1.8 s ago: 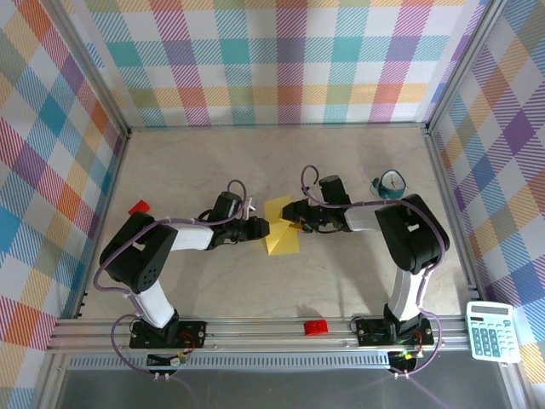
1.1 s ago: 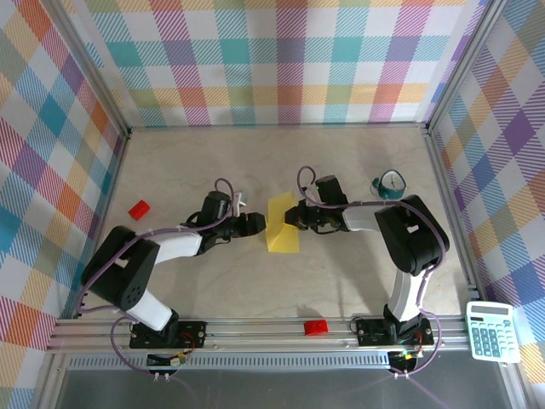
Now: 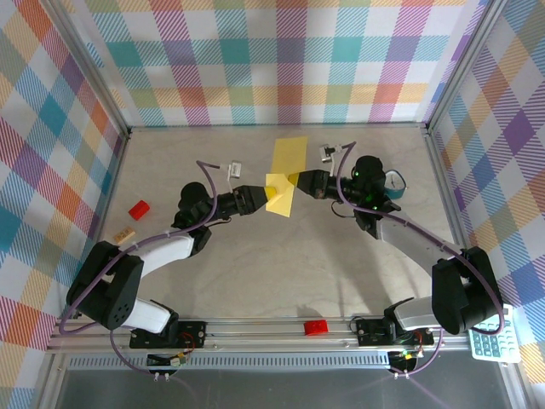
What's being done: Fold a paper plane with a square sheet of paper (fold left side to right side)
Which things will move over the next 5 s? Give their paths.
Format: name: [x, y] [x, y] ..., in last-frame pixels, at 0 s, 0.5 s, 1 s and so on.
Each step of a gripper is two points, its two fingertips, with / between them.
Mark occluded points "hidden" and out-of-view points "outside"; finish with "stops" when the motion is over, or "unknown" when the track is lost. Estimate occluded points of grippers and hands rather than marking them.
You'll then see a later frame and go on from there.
yellow paper: [285, 176] [284, 172] [289, 177] [266, 186] [243, 194] [254, 218] [263, 224] [267, 225] stops
robot's left gripper: [272, 189]/[275, 191] [277, 190]/[278, 191] [276, 194]/[277, 194] [261, 200]/[261, 200] [237, 211]/[237, 211] [250, 227]/[250, 227] [268, 234]/[272, 236] [275, 234]/[289, 240] [256, 212]/[273, 212] [234, 219]/[250, 212] [240, 222]/[253, 215]
robot's right gripper: [290, 177]/[290, 177] [289, 175]/[290, 175] [297, 184]/[304, 183] [330, 199]/[359, 198] [342, 205]/[373, 207] [344, 204]/[375, 206] [343, 206]/[374, 209] [341, 210]/[370, 213] [324, 214]/[343, 218] [288, 220]/[296, 223] [282, 222]/[285, 223]

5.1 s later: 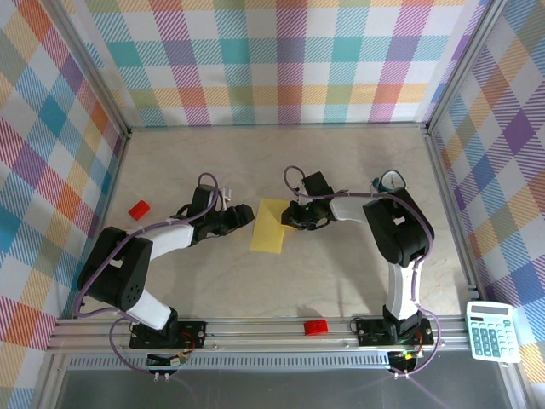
robot's left gripper: [240, 222]/[253, 216] [243, 228]/[255, 224] [249, 232]/[257, 229] [254, 233]/[260, 230] [258, 231]/[263, 229] [259, 232]/[260, 232] [262, 237]/[262, 237] [261, 237]/[261, 237] [261, 238]/[261, 238] [260, 238]/[261, 237] [243, 224]/[250, 220]
robot's right gripper: [283, 224]/[285, 224] [285, 227]/[286, 227] [284, 227]/[285, 228] [284, 227]/[285, 228] [283, 228]/[285, 228] [282, 226]/[285, 227] [283, 238]/[293, 232] [271, 272]/[284, 251] [263, 263]/[271, 246] [266, 256]/[267, 253] [268, 252]/[269, 251]

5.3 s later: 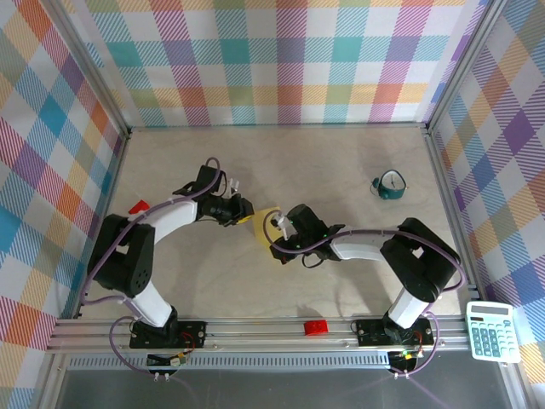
robot's left gripper: [251, 216]/[254, 214] [268, 221]/[269, 221] [266, 226]/[266, 226] [267, 226]/[267, 226] [267, 226]/[267, 226] [267, 226]/[267, 226] [267, 226]/[267, 226] [267, 226]/[267, 226] [267, 226]/[267, 226] [267, 226]/[267, 226] [264, 209]/[265, 209]
robot's right gripper: [272, 251]/[272, 251] [269, 252]/[269, 252] [269, 249]/[269, 249] [275, 245]/[275, 245] stops

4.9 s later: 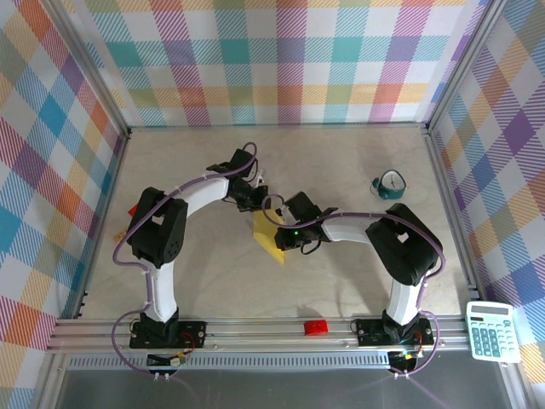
robot's left gripper: [267, 208]/[268, 207] [264, 231]/[265, 231] [271, 240]/[271, 239] stops
robot's right gripper: [279, 244]/[279, 244] [279, 244]/[279, 244] [279, 244]/[279, 244] [279, 244]/[279, 244] [280, 243]/[280, 243] [285, 232]/[291, 231] [276, 253]/[276, 253] [275, 259]/[275, 259] [276, 261]/[276, 261] [277, 262]/[277, 262] [283, 267]/[283, 267]

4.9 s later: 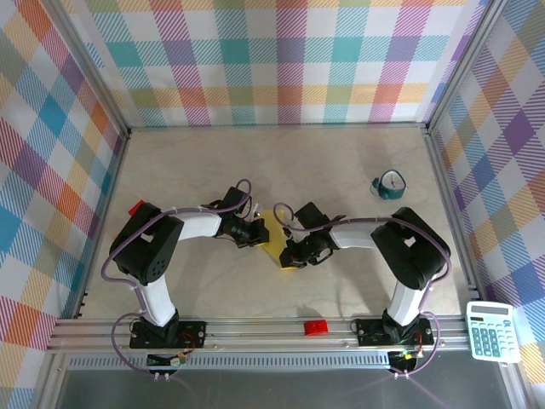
robot's left gripper: [269, 242]/[269, 242] [269, 242]/[269, 242] [269, 242]/[269, 241] [264, 238]/[264, 238] [271, 246]/[271, 246] [270, 247]/[270, 247] [267, 246]/[268, 246] [257, 238]/[257, 238] [243, 227]/[244, 227] [259, 231]/[259, 231] [263, 241]/[263, 241]
robot's right gripper: [281, 268]/[282, 268] [276, 254]/[277, 254] [278, 258]/[279, 258] stops

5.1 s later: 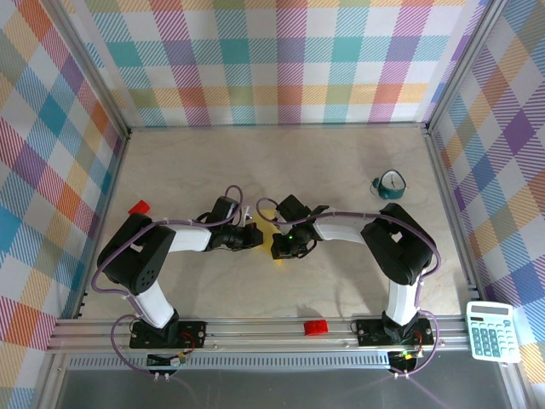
robot's left gripper: [263, 241]/[263, 241] [263, 241]/[263, 241] [263, 241]/[263, 241] [263, 240]/[263, 240] [263, 240]/[263, 240] [266, 240]/[267, 240] [262, 227]/[269, 225] [245, 220]/[255, 216] [250, 217]/[259, 213] [256, 218]/[264, 215] [261, 216]/[261, 216]
robot's right gripper: [276, 258]/[276, 258] [268, 249]/[268, 249] [270, 252]/[270, 252] [275, 260]/[276, 260] [279, 265]/[279, 265] [294, 235]/[298, 236] [290, 234]/[297, 235] [283, 235]/[286, 235] [285, 231]/[285, 231] [286, 228]/[286, 228] [291, 226]/[296, 226]

